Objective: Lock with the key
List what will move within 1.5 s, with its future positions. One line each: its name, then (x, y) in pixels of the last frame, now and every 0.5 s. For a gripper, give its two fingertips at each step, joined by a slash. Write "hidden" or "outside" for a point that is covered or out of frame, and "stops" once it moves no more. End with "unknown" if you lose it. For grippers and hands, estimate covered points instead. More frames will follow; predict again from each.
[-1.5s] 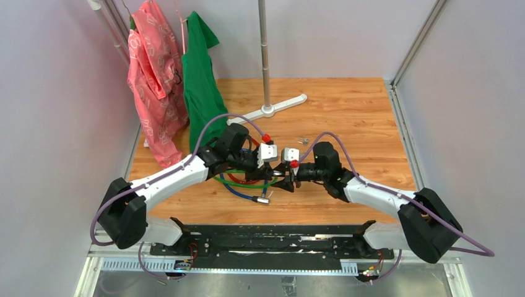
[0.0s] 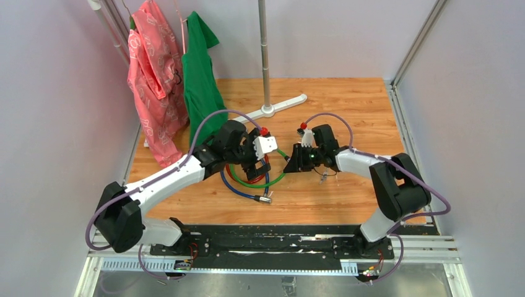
robot's left gripper: (262, 148)/(268, 171) (263, 174)/(266, 194) (266, 174)/(270, 188) (267, 173)/(271, 192)
robot's right gripper: (285, 171)/(288, 171) (285, 176)/(288, 177) (282, 176)/(294, 180) (298, 181)/(314, 183)

